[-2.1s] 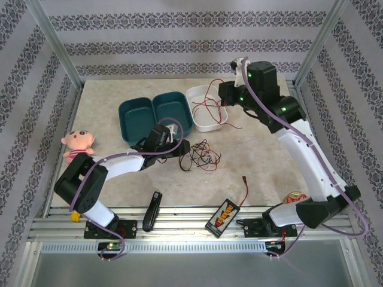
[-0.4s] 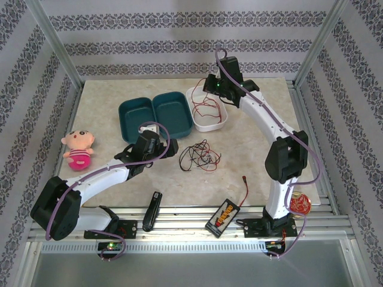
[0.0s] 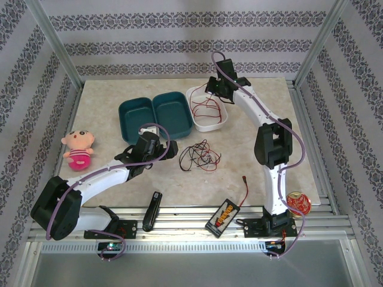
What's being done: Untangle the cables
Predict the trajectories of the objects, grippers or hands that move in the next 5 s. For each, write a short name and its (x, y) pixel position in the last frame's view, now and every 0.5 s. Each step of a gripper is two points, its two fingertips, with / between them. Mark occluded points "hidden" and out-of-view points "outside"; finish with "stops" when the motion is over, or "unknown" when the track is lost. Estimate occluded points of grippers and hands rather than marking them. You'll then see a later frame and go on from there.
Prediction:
red cable: (205, 105) (206, 109) (208, 113) stops
robot's left gripper: (154, 148)/(174, 146) (156, 150)/(175, 148) (157, 152)/(176, 150) (157, 152)/(176, 150) (157, 152)/(176, 150) (158, 151)/(177, 149) (173, 145)/(192, 146) (184, 153)/(199, 154) (185, 158)/(193, 158) stops
robot's right gripper: (212, 88)/(212, 88) (219, 97)/(219, 97) (220, 109)/(220, 109) (216, 113)/(219, 113) (216, 105)/(223, 106) (219, 118)/(225, 119) (222, 145)/(227, 146) (215, 148)/(219, 148) (213, 150)/(217, 151) (212, 152)/(218, 153) (214, 155)/(220, 154)

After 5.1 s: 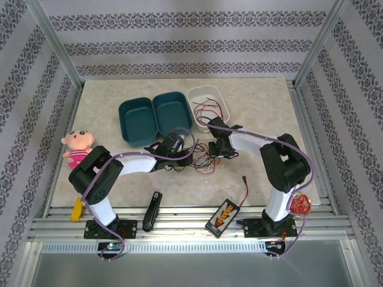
red cable: (205, 159) (208, 159) (213, 160) stops
black cable: (196, 157) (199, 157) (204, 157) stops
white cable: (203, 160) (206, 160) (211, 160) stops
robot's left gripper: (185, 159)/(190, 159) (184, 160)/(189, 159) (181, 160)/(187, 159) (182, 159)/(189, 158) (180, 157)/(192, 157) (190, 149)/(203, 151) (195, 152)/(204, 155) (196, 156)/(200, 157) stops
robot's right gripper: (214, 155)/(220, 155) (223, 155)/(229, 155) (231, 156)/(236, 156) (216, 154)/(222, 155) (225, 148)/(233, 150) (228, 151)/(236, 155) (227, 150)/(233, 155) (227, 156)/(233, 161) (227, 159)/(232, 164) stops

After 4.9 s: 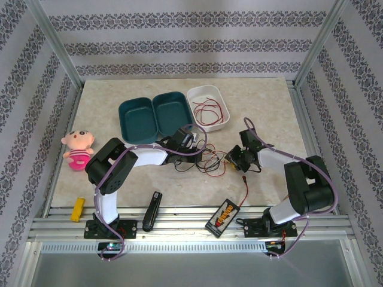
red cable: (214, 160) (213, 160) (205, 162) (207, 161) (211, 161) (211, 161) (210, 161) (212, 156) (213, 149) (215, 148) (223, 141)
white cable: (211, 161) (211, 161) (205, 164) (206, 164) (208, 163) (208, 163) (208, 163) (210, 160) (211, 154) stops
robot's right gripper: (226, 160)/(229, 164) (225, 160)/(228, 163) (212, 162)/(213, 163) (220, 154)/(222, 155) (228, 150)/(230, 152) (224, 159)/(228, 161) (222, 159)/(226, 162) (225, 153)/(225, 153) (224, 136)/(225, 136) (229, 133)/(229, 133) (242, 125)/(242, 125)

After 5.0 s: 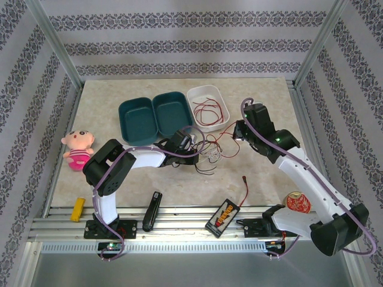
red cable: (223, 141) (229, 129) (248, 120) (252, 108) (256, 97) (250, 84) (225, 80) (217, 88) (211, 95) (208, 103) (211, 108)
black cable: (204, 155) (206, 156) (207, 155) (204, 158) (201, 161) (199, 163) stops
white cable: (212, 154) (212, 156) (212, 156) (210, 159) (208, 162) (206, 165) stops
robot's left gripper: (196, 158)/(197, 159) (196, 158)/(196, 158) (196, 159)/(197, 160) (193, 161)/(194, 161) (190, 165)/(190, 165) (185, 163)/(192, 164) (177, 155)/(192, 156) (165, 153)/(184, 153) (160, 153)/(179, 152) (160, 155)/(179, 154) (160, 157)/(179, 156)
robot's right gripper: (241, 125)/(241, 125) (254, 116)/(254, 116) (275, 107)/(275, 107) (288, 94)/(288, 94) (302, 71)/(302, 71) (271, 60)/(271, 60) (246, 44)/(246, 44) (231, 49)/(231, 49) (224, 61)/(224, 61) (231, 79)/(231, 79) (240, 95)/(240, 95)

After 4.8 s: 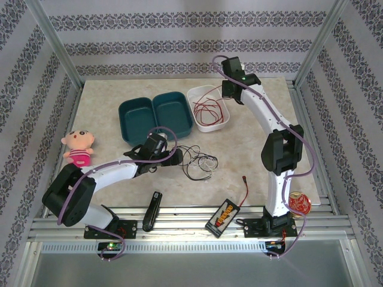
robot's right gripper: (235, 90)/(235, 90) (240, 95)/(240, 95) (221, 87)/(221, 87) (223, 112)/(223, 112) (218, 109)/(224, 109) (208, 107)/(215, 106) (189, 96)/(195, 95) (188, 96)/(195, 96) (192, 100)/(198, 100) (191, 100)/(197, 100) (189, 100)/(196, 100)

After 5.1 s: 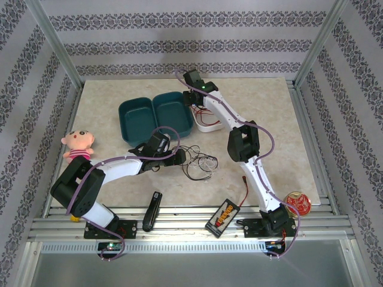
robot's left gripper: (164, 159)/(182, 156) (164, 159)/(182, 156) (164, 159)/(182, 156) (164, 159)/(182, 157) (164, 158)/(183, 156) (164, 158)/(183, 156) (165, 158)/(183, 156) (165, 158)/(183, 156) (165, 154)/(183, 152) (177, 147)/(188, 148) (182, 152)/(187, 153)
robot's right gripper: (189, 100)/(196, 100) (189, 101)/(195, 100) (188, 100)/(194, 100) (189, 100)/(192, 100) (190, 100)/(193, 100) (191, 100)/(194, 100) (194, 101)/(196, 101) (199, 104)/(202, 105) (198, 98)/(205, 98) (215, 124)/(223, 124) (215, 145)/(235, 147)

